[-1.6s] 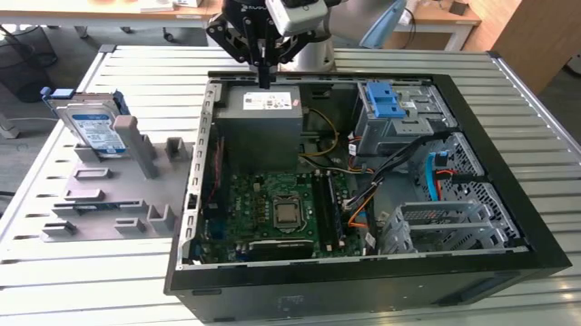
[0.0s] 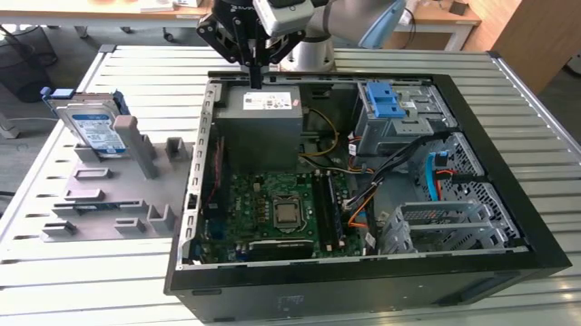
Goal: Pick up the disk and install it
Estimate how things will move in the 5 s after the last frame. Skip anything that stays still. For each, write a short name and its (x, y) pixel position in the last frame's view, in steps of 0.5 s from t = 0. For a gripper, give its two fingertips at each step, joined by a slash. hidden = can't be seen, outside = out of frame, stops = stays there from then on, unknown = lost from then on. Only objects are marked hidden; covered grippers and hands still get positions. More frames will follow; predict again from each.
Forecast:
gripper: (259, 87)/(258, 87) (256, 87)/(255, 87) (252, 87)/(252, 87) (249, 87)/(248, 87) (245, 87)/(245, 87) (242, 87)/(241, 87) (238, 87)/(238, 87) (235, 87)/(234, 87) (231, 86)/(230, 86) (226, 86)/(226, 86) (221, 85)/(220, 85)

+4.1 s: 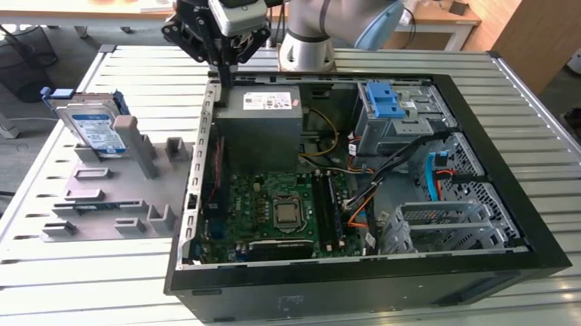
gripper: (230, 86)/(230, 86) (225, 85)/(225, 85) (219, 85)/(219, 85) (217, 84)/(216, 84) (216, 84)/(216, 84) (212, 84)/(211, 84) (207, 84)/(206, 84) (201, 84)/(201, 84) (195, 82)/(194, 82) (185, 81)/(184, 81) (175, 81)/(175, 81)

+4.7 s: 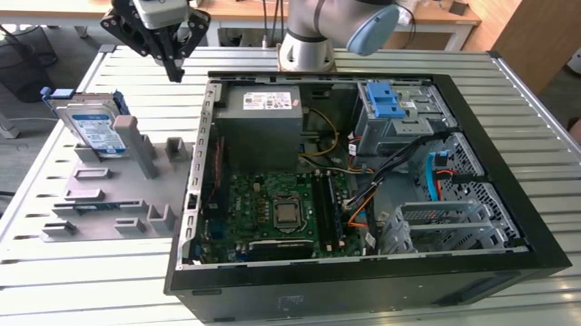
gripper: (181, 81)/(180, 81) (172, 81)/(171, 81) (163, 81)/(162, 81) (153, 81)/(153, 81) (144, 80)/(144, 80) (137, 81)/(136, 81) (134, 81)/(134, 81) (129, 82)/(129, 82) (117, 81)/(116, 81) (108, 81)/(108, 81) (108, 81)/(108, 81)

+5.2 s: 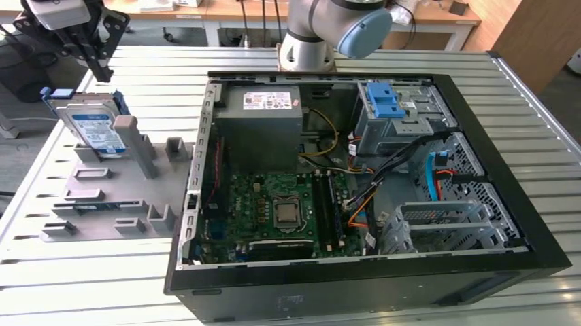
gripper: (108, 81)/(108, 81) (104, 80)/(103, 80) (94, 80)/(94, 80) (80, 78)/(79, 78) (71, 78)/(70, 78) (62, 77)/(62, 77) (54, 77)/(53, 77) stops

